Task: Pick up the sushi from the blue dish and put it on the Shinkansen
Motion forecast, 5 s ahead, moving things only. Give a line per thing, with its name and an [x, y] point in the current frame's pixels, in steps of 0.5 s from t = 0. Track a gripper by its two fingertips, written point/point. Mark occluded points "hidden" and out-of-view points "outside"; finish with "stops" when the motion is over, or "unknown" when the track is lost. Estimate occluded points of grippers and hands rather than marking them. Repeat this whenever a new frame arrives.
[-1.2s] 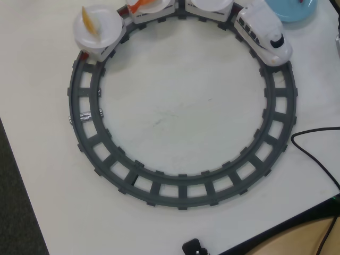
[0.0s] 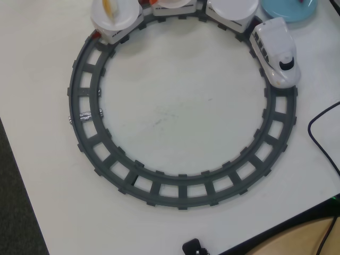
red tuna sushi: [301, 1] [297, 1] [293, 1] [299, 1] [313, 5] [301, 27] [298, 47] [293, 49] [285, 59] [279, 69] [275, 78]
white toy Shinkansen locomotive: [276, 52] [279, 62] [283, 72] [285, 82] [286, 92] [286, 102] [284, 111] [282, 121] [278, 131] [273, 140] [267, 149]
train car with white plate: [233, 9] [241, 13] [249, 18] [257, 23] [264, 29] [271, 37] [276, 45] [281, 54] [284, 64] [287, 74] [289, 84]
train car with white plate: [174, 2] [183, 2] [193, 2] [203, 3] [211, 5] [221, 7] [230, 9] [239, 12] [248, 17] [256, 22] [263, 28]
train car with white plate: [117, 16] [125, 12] [134, 9] [144, 7] [153, 5] [163, 4] [171, 3] [182, 2] [191, 2] [200, 3] [210, 5]
orange shrimp sushi: [155, 1] hidden hidden hidden hidden [219, 0] [225, 2] [232, 5] [240, 10] [248, 15] [255, 22]
yellow-topped sushi: [110, 7] [118, 4] [127, 2] [135, 0] hidden hidden hidden hidden hidden hidden hidden
white robot gripper: outside outside outside outside outside [303, 40]/[308, 30] [303, 56]/[305, 43] [296, 57]/[295, 43] [289, 65]/[289, 50] [285, 66]/[288, 51] [286, 58]/[292, 42]

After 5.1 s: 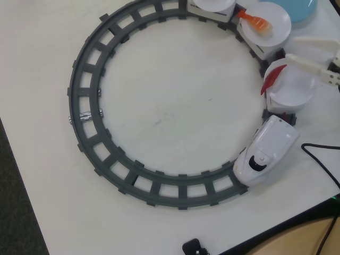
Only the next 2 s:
red tuna sushi: [275, 80] [275, 89] [274, 97] [272, 105] [270, 114]
white toy Shinkansen locomotive: [266, 150] [259, 158] [251, 165] [242, 171] [233, 177]
train car with white plate: [290, 86] [290, 96] [289, 105] [286, 115] [283, 125]
train car with white plate: [264, 29] [271, 37] [276, 45] [280, 54] [285, 63]
train car with white plate: [211, 5] [222, 6] [230, 9] [239, 13] [248, 16]
orange shrimp sushi: [257, 23] [263, 31] [268, 38] [272, 46] [276, 55]
yellow-topped sushi: hidden hidden [232, 0] [242, 1] [252, 3]

